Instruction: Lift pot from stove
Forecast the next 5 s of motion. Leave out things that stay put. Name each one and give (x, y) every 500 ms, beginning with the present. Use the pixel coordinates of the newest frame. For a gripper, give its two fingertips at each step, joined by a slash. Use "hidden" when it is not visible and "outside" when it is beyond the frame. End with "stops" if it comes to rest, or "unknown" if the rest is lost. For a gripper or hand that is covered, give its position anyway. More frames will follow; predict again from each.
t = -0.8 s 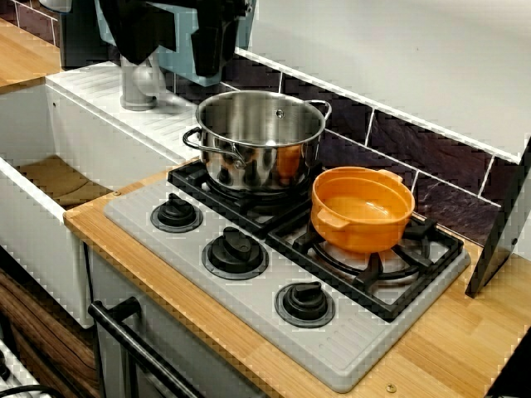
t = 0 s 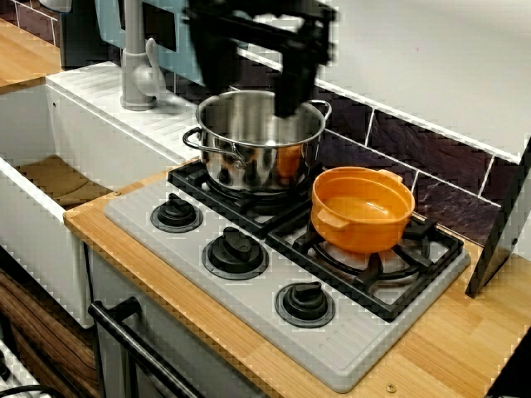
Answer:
orange pot: (363, 209) (363, 209) (363, 209) (363, 209) (363, 209) (363, 209) (355, 206) (340, 199) (328, 177) (321, 133) (307, 89)
black robot gripper: (216, 90)/(285, 114) (303, 125)/(357, 159) (363, 154)/(406, 193) (380, 171)/(422, 212) (378, 189)/(416, 229) (371, 208)/(406, 245) (364, 221)/(380, 254) (361, 217)/(374, 242) (359, 197)/(370, 218) (358, 149)/(371, 173) (348, 101)/(363, 128)

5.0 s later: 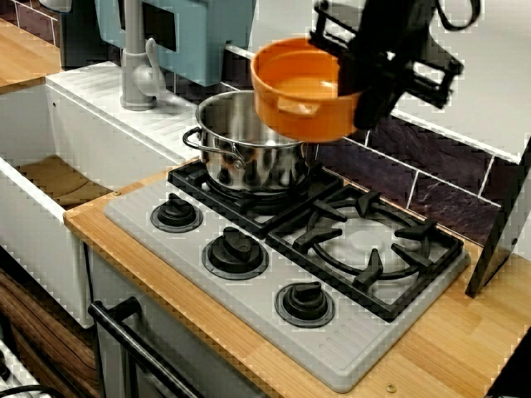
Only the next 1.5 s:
orange pot: (307, 89) (296, 53) (288, 25) (286, 8)
black robot gripper: (348, 101)/(363, 128) (338, 62)/(354, 89) (331, 29)/(347, 54) (328, 5)/(344, 24)

